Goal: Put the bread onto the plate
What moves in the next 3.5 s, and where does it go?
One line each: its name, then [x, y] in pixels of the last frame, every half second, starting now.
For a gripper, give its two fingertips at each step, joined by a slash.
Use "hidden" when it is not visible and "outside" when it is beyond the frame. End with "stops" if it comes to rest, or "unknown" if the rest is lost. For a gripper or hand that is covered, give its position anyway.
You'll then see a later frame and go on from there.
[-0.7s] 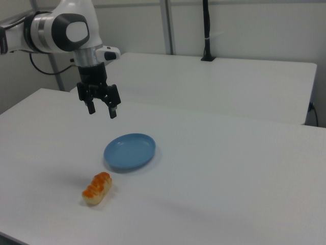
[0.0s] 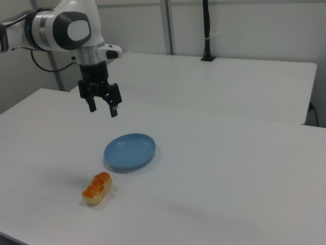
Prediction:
orange-topped bread: [97, 188] [97, 188] [97, 188] [96, 188] [96, 186] [111, 163] [126, 144] [128, 149]
gripper: [114, 116]/[95, 112] [104, 126]/[82, 122] [90, 161]/[67, 157] [101, 185]/[79, 183] [101, 193]/[89, 192] [113, 144]/[105, 143] [132, 152]/[121, 151] [137, 147]/[118, 146]

